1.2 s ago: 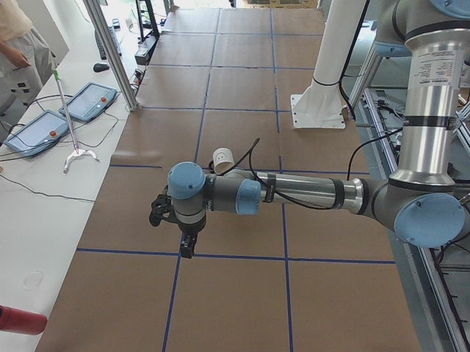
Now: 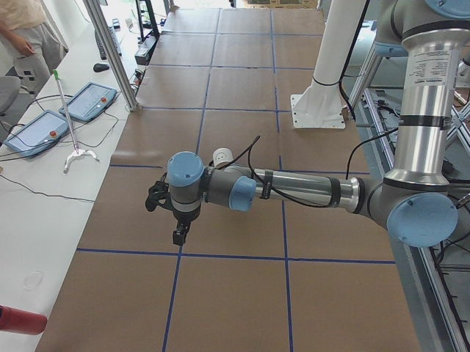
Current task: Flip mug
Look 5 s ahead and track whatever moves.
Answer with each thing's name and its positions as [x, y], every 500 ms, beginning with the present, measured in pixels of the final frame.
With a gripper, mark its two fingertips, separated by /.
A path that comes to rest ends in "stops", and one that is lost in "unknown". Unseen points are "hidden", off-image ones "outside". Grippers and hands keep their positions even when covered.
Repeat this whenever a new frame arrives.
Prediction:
white mug with black handle: [222, 161] [222, 161] [222, 161] [223, 159] [223, 155] [222, 150] [220, 143] [218, 137] [216, 131] [220, 123] [226, 114]
robot's left gripper: [182, 241]/[192, 216] [184, 221]/[193, 199] [210, 202]/[213, 180] [225, 176]/[224, 155] [223, 168]/[221, 148] [222, 165]/[221, 147] [225, 154]/[223, 141] [218, 135]/[217, 134] [213, 126]/[213, 125] [219, 115]/[218, 114] [226, 101]/[225, 100]

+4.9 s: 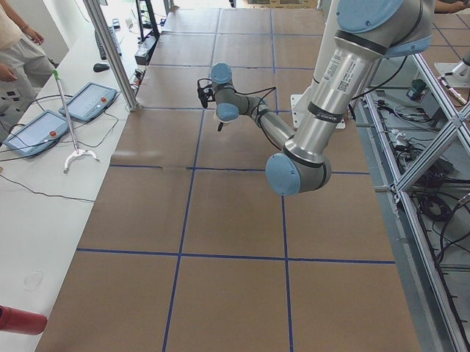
white mug with black handle: [224, 117] [231, 105] [234, 101] stops
robot's left gripper: [223, 106]/[223, 105] [230, 95]/[229, 94] [236, 95]/[236, 94] [237, 99]/[235, 93] [234, 93]/[232, 80] [216, 128]/[220, 114] [193, 193]/[203, 175] [204, 243]/[213, 218] [204, 251]/[213, 226] stops

